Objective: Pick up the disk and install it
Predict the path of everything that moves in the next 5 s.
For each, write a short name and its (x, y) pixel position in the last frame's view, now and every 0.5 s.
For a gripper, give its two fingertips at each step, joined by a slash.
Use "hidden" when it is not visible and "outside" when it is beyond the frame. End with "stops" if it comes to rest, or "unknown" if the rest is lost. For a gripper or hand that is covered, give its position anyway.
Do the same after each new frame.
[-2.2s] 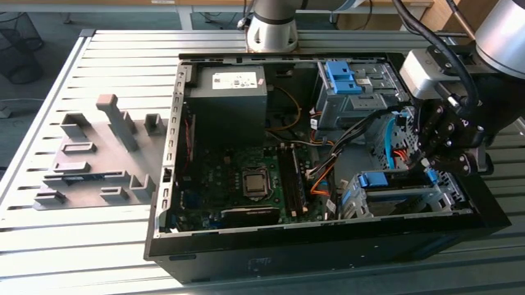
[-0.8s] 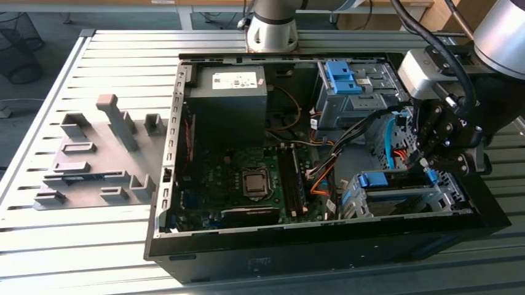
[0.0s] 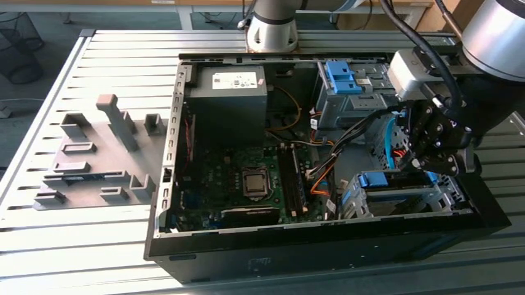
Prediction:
gripper: (408, 165)/(408, 165) (413, 158)/(414, 158) (421, 148)/(422, 148) (423, 144)/(424, 145) (419, 139)/(419, 139) (412, 127)/(412, 128) (407, 119)/(407, 120) (407, 115)/(408, 115) (406, 112)/(406, 112) stops

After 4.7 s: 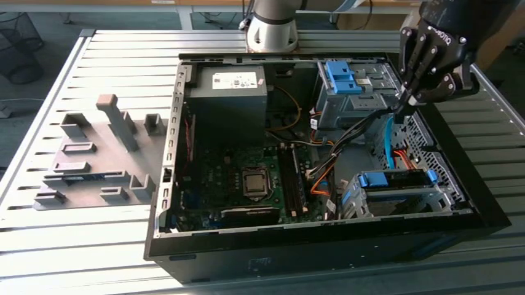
gripper: (404, 111)/(404, 111) (404, 112)/(404, 112) (404, 114)/(404, 114) (404, 113)/(404, 113) (405, 111)/(405, 111) (402, 108)/(403, 110) (399, 108)/(401, 111) (399, 109)/(403, 116) (399, 112)/(403, 118) (399, 115)/(403, 122) (400, 120)/(403, 124)

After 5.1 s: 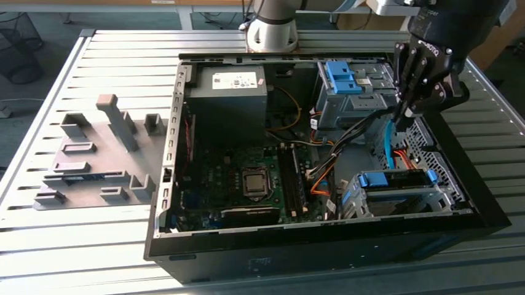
blue SATA cable: (391, 143) (391, 144) (391, 146) (391, 147) (392, 148) (392, 149) stops
gripper: (401, 121)/(402, 124) (401, 123)/(403, 126) (403, 128)/(404, 131) (404, 135)/(406, 138) (406, 140)/(407, 144) (405, 142)/(407, 146) (407, 148)/(409, 152) (405, 151)/(407, 155) (404, 158)/(406, 161) (404, 162)/(405, 165) (404, 162)/(405, 166)

